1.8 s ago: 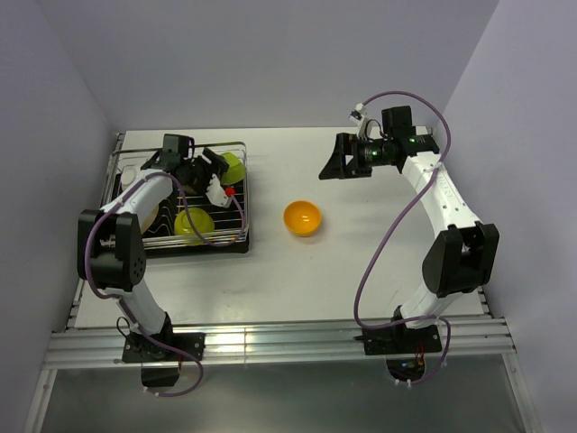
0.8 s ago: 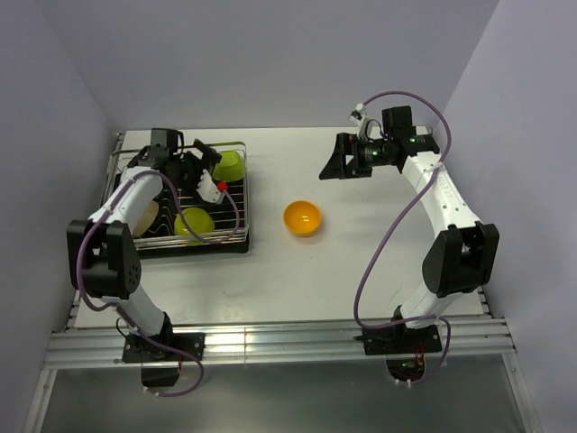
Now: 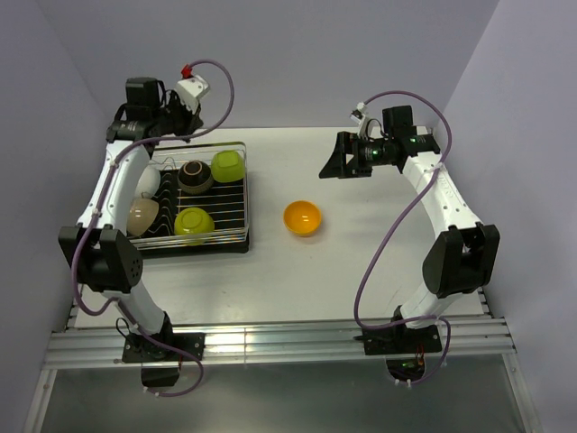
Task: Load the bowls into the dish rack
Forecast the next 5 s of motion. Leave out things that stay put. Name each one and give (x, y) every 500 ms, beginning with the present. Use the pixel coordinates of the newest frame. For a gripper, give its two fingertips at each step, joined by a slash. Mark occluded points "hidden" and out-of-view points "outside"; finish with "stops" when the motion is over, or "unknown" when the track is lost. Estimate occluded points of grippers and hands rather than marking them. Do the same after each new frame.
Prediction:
robot's left gripper: (204, 124)/(204, 124) (213, 158)/(213, 158) (218, 168)/(218, 168) (217, 157)/(218, 158) (226, 185)/(226, 185) (229, 189)/(231, 190) (221, 176)/(229, 180) (211, 214)/(217, 217) (206, 208)/(218, 216) (179, 166)/(206, 175) (179, 163)/(203, 167)
robot's right gripper: (320, 175)/(338, 175) (321, 174)/(339, 175) (321, 175)/(339, 175) (322, 176)/(340, 176) (324, 179)/(341, 178) (324, 181)/(342, 180) (325, 184)/(343, 182) (329, 188)/(348, 185) (331, 193)/(351, 192) (314, 211)/(333, 209) (313, 217)/(319, 216)

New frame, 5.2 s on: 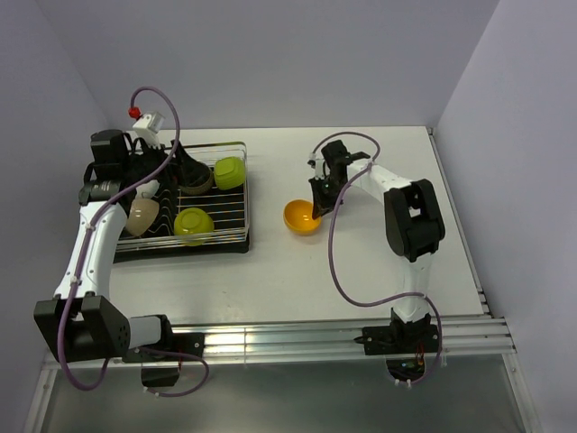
orange bowl: (302, 216) (298, 200) (294, 173) (292, 168) (291, 170) (290, 173) (276, 174) (242, 172) (209, 172) (218, 180) (223, 184)
robot's left gripper: (186, 164)/(207, 168) (196, 158)/(213, 166) (248, 163)/(257, 168) (268, 176)/(280, 172) (273, 181)/(282, 175) (276, 180)/(283, 176) (269, 187)/(276, 182) (222, 164)/(237, 164) (195, 166)/(211, 182) (206, 178)/(218, 197) (211, 179)/(222, 199)
robot's right gripper: (315, 217)/(315, 217) (309, 180)/(309, 180) (305, 161)/(305, 161) (299, 164)/(299, 164) (300, 166)/(300, 166) (298, 168)/(298, 168) (291, 175)/(302, 168) (292, 177)/(311, 167) (302, 170)/(322, 162) stops

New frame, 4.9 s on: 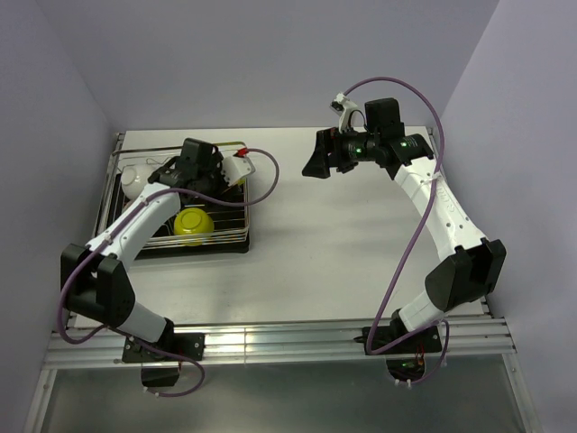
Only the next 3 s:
orange bowl: (223, 183) (223, 190) (224, 196) (226, 201) (226, 204) stops
robot's left gripper: (210, 178)/(221, 198) (214, 185)/(224, 205) (215, 185)/(225, 205) (216, 185)/(224, 206) (214, 185)/(224, 213) (215, 183)/(226, 212) (222, 156)/(242, 184)

